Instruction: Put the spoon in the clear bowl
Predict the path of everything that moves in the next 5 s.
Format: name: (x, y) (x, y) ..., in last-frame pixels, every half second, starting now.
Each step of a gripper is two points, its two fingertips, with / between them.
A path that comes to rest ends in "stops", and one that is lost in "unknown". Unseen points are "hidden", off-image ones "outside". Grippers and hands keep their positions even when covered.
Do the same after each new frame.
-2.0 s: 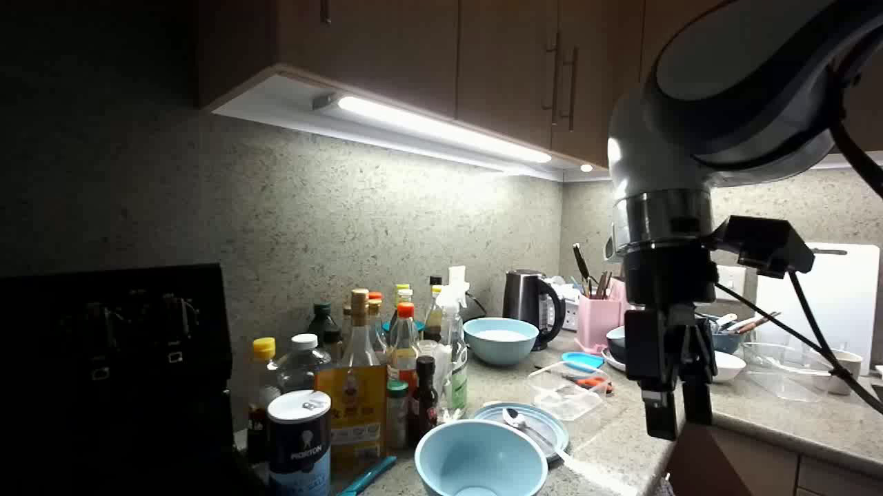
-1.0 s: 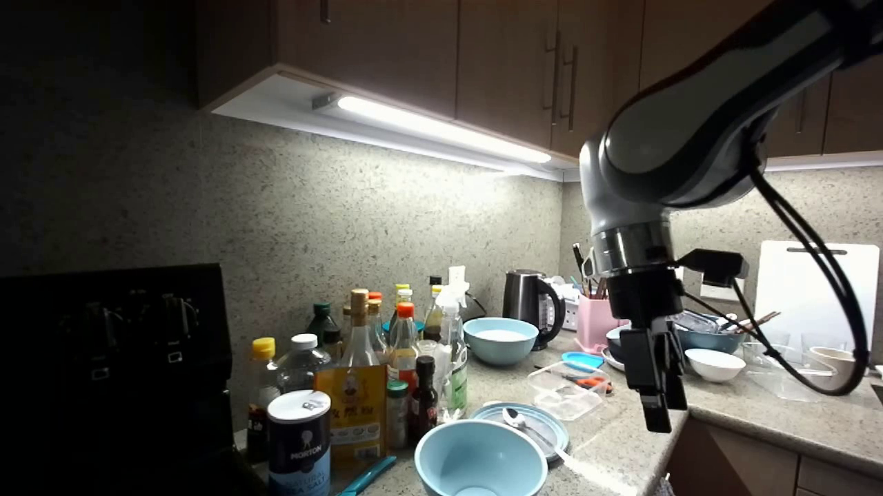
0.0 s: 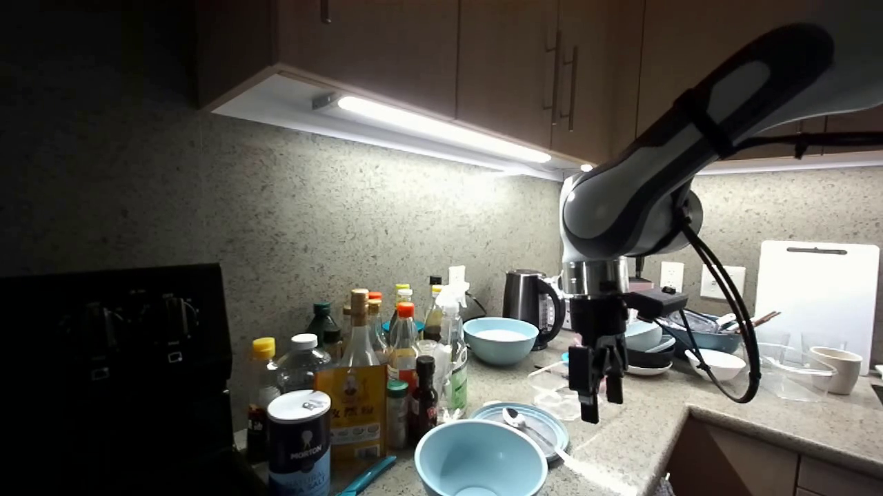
metal spoon: (538, 437) (538, 437) (538, 437) (538, 437) (538, 437) (538, 437) (538, 437) (534, 435) (532, 431) (545, 419) (582, 396)
gripper: (615, 404)/(591, 421) (612, 416)/(587, 433) (595, 415)/(569, 431) (567, 418)/(541, 433) (565, 418)/(539, 434) (558, 422)/(532, 438) (551, 433)/(525, 449) (543, 435)/(528, 444) (536, 437)/(534, 439) (536, 422)/(533, 423) (578, 397)/(575, 399)

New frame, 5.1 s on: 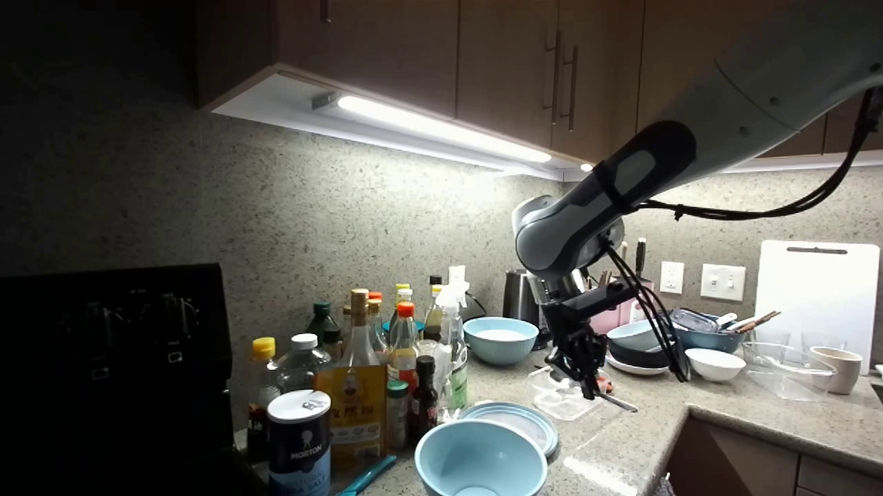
metal spoon: (592, 390) (613, 394) (587, 386) (558, 378) (569, 374) (565, 378) (557, 382) (563, 385) (568, 388) stops
gripper: (596, 396)/(592, 398) (620, 399)/(616, 401) (573, 395)/(568, 396) (552, 384)/(547, 384) (575, 379)/(571, 378) (571, 383)/(566, 383) (561, 389)/(557, 388) (564, 392)/(560, 391) (575, 393)/(571, 393) stops

